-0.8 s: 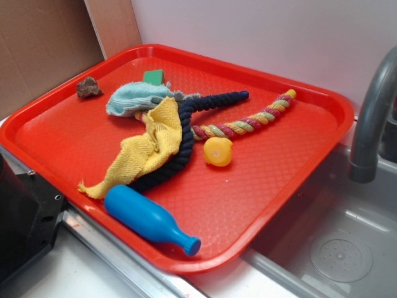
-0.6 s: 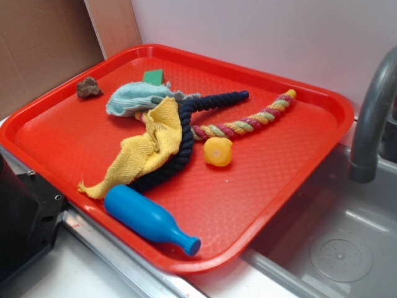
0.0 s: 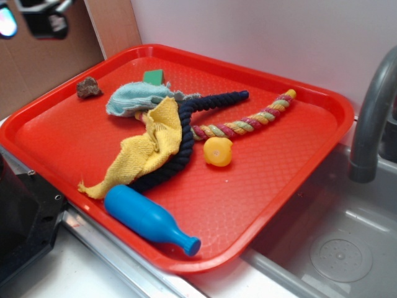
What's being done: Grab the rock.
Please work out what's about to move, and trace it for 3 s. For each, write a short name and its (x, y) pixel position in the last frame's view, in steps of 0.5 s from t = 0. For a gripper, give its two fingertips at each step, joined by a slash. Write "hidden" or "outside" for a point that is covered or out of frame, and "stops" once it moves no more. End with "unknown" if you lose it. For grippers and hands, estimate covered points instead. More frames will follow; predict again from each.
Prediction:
brown rock: (89, 88) (89, 88) (89, 88) (89, 87) (92, 86) (78, 72) (63, 32)
robot's right gripper: (18, 38)/(62, 39) (37, 51)/(86, 41) (52, 82)/(94, 70) (70, 97)/(109, 87) (76, 100)/(113, 90) (70, 88)/(101, 83) (64, 45)/(96, 46)

